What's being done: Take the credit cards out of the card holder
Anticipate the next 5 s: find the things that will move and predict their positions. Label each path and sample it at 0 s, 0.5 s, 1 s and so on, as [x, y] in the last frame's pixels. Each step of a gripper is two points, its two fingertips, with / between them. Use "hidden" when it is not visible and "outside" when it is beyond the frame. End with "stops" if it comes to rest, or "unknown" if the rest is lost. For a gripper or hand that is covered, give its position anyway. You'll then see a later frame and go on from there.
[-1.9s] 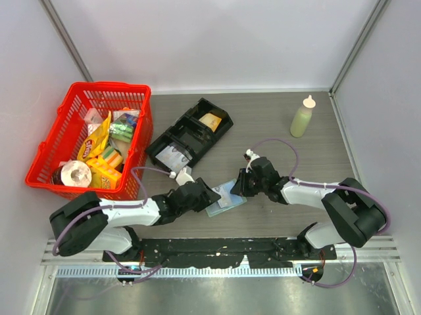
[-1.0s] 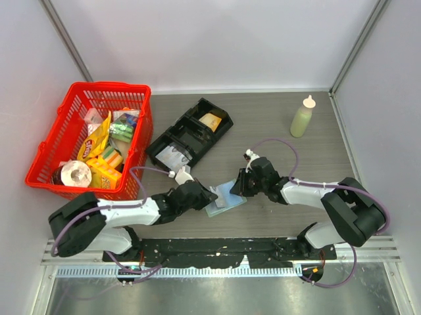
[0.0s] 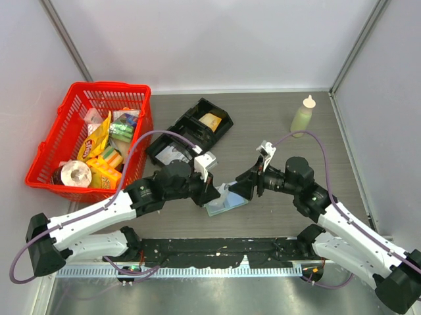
white credit card: [219, 196] [221, 198] [219, 190] [198, 170] [181, 156] [178, 157] [174, 158] stops
robot's left gripper: [220, 195]/[220, 195] [222, 197]/[222, 197] [208, 180]/[218, 191] [156, 140]/[182, 145] [136, 147]/[163, 147] [140, 147]/[167, 147] [159, 153]/[184, 154] [189, 191]/[210, 193] [197, 202]/[205, 201] [198, 204]/[198, 204] [199, 204]/[199, 204]
robot's right gripper: [229, 188]/[235, 179] [228, 194]/[229, 190] [224, 185]/[224, 185] [206, 155]/[206, 155] [180, 150]/[180, 150] [176, 157]/[183, 154] [204, 151]/[218, 145] [225, 182]/[240, 175] [220, 199]/[234, 189] [211, 207]/[225, 195] [212, 207]/[224, 196]

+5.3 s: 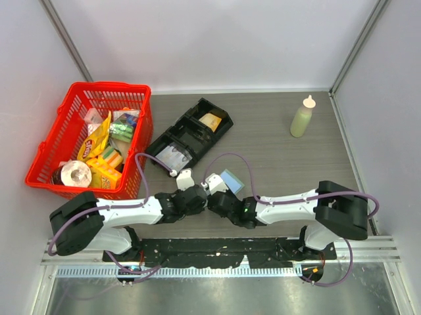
pale green card holder: [223, 188] [221, 190] [221, 193] [221, 194] [221, 194] [221, 194] [219, 196] [217, 200] [215, 203] stops
black credit card: hidden hidden hidden hidden hidden hidden [223, 188] [222, 194] [222, 198] stops
robot's left gripper: [201, 204]/[201, 204] [203, 207]/[204, 207] [203, 208]/[204, 208] [203, 208]/[203, 208] [204, 209]/[204, 209] [206, 210]/[206, 210] [202, 213]/[202, 213] [186, 201]/[196, 201] [201, 192]/[213, 190] [210, 200]/[218, 196] [211, 200]/[218, 195]
robot's right gripper: [219, 203]/[226, 197] [230, 186]/[236, 183] [221, 192]/[236, 183] [211, 205]/[224, 192] [215, 202]/[226, 192] [217, 193]/[228, 186] [232, 183]/[245, 178] [225, 187]/[230, 185] [226, 192]/[228, 191] [226, 196]/[227, 196] [225, 196]/[226, 196]

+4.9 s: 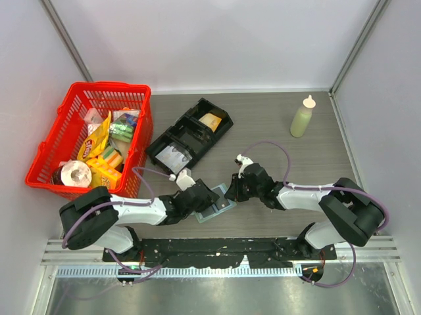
pale green card holder: [214, 203] [214, 204] [213, 204] [213, 205] [214, 206] [214, 207] [214, 207] [214, 207] [218, 203] [223, 199] [225, 199]
black credit card: [220, 198] [219, 198] [219, 198] [218, 199] [218, 199] [218, 200] [218, 200] [219, 200] [224, 196] [228, 194] [229, 195]
robot's left gripper: [211, 200]/[218, 196] [212, 200]/[215, 197] [213, 199]/[214, 198] [215, 198]/[215, 198] [211, 203]/[211, 203] [204, 208]/[211, 203] [212, 204]/[217, 199] [214, 202]/[215, 202] [213, 202]/[213, 202] [225, 195]/[225, 195] [222, 198]/[223, 198]
robot's right gripper: [225, 196]/[226, 196] [225, 196]/[226, 196] [224, 196]/[225, 195] [223, 194]/[224, 194] [224, 194]/[224, 194] [224, 194]/[225, 194] [225, 194]/[226, 194] [225, 194]/[226, 194] [228, 193]/[228, 193] [229, 191]/[230, 191] [232, 191]/[233, 191]

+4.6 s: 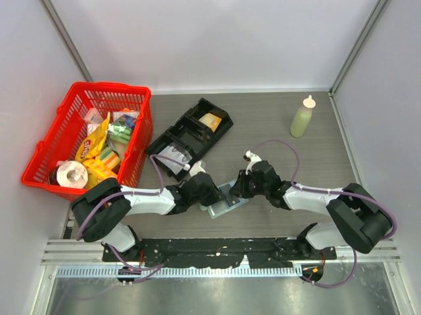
black credit card: [230, 195] [228, 196] [227, 196] [227, 196] [227, 196] [227, 196] [227, 196] [227, 196] [224, 197] [224, 198] [219, 199]
robot's left gripper: [224, 196]/[224, 196] [221, 199]/[223, 198] [223, 202]/[225, 200] [220, 201]/[222, 199] [219, 201]/[219, 200] [220, 201]/[222, 199] [222, 200]/[222, 200] [222, 200]/[223, 200] [220, 201]/[220, 201] [219, 202]/[222, 199] [217, 200]/[217, 200]

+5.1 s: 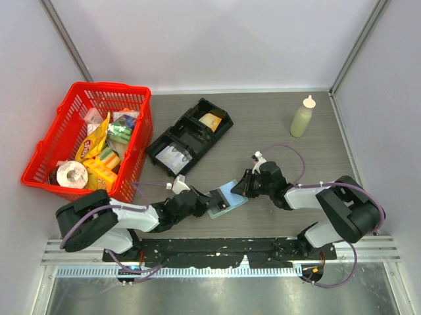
black credit card: [218, 199] [211, 194] [218, 191] [215, 176] [209, 157] [202, 139] [194, 135] [191, 138] stops
robot's left gripper: [216, 200]/[216, 200] [206, 199]/[206, 199] [213, 191]/[213, 191] [224, 197]/[224, 197] [198, 161]/[213, 170] [154, 139]/[181, 141] [140, 144]/[167, 143] [148, 145]/[174, 146] [185, 166]/[209, 170] [188, 198]/[208, 197] [199, 202]/[211, 201]
robot's right gripper: [232, 191]/[233, 191] [237, 192]/[238, 192] [232, 185]/[240, 178] [233, 192]/[234, 187] [230, 181]/[230, 181] [210, 135]/[210, 135] [193, 132]/[194, 132] [201, 126]/[212, 123] [218, 160]/[231, 154] [225, 192]/[233, 188] [226, 198]/[231, 197]

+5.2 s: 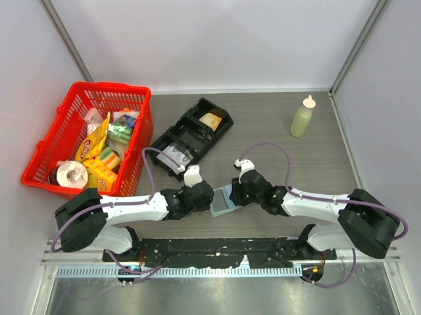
pale green card holder: [228, 199] [228, 198] [228, 196] [228, 189] [223, 189] [226, 191] [228, 193] [229, 195] stops
robot's left gripper: [203, 201]/[209, 201] [206, 203]/[207, 203] [204, 205]/[204, 205] [205, 205]/[205, 205] [206, 205]/[206, 205] [206, 206]/[207, 206] [208, 208]/[209, 208] stops
robot's right gripper: [230, 197]/[235, 196] [222, 201]/[234, 195] [215, 212]/[227, 201] [220, 207]/[229, 200] [221, 202]/[231, 194] [218, 204]/[229, 195] [223, 195]/[231, 190] [220, 201]/[231, 192] [219, 206]/[230, 196] [221, 202]/[233, 194] [230, 192]/[240, 185]

